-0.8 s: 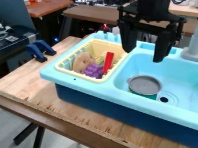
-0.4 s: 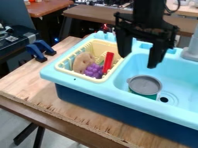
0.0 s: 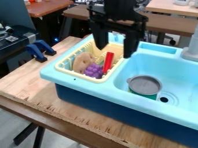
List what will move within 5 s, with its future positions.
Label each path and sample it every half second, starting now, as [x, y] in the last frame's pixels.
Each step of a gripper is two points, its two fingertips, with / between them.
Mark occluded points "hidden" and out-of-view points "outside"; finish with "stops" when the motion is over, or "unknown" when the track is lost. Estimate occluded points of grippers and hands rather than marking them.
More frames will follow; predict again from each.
small box with red top: [108, 65] [108, 65] [108, 65] [108, 65] [108, 65] [108, 65] [107, 65] [109, 49] [128, 29] [144, 29] [143, 38]
black robot gripper: [101, 49]/[127, 58] [95, 51]/[119, 58] [89, 54]/[112, 58] [86, 56]/[107, 59] [93, 57]/[115, 60] [97, 60]/[118, 63] [100, 61]/[113, 63] [103, 45]/[113, 46] [119, 23]/[131, 22] [133, 23]/[147, 19] [133, 33]/[147, 28]

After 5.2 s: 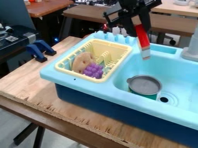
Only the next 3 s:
small box with red top: [143, 42] [141, 51] [140, 56] [135, 64] [134, 68] [136, 67] [137, 67]
black robot gripper: [133, 36]/[147, 32] [132, 42]/[145, 38] [132, 47]/[145, 44] [128, 56]/[141, 54] [127, 61]/[139, 59] [124, 60]/[143, 55] [122, 59]/[145, 53]

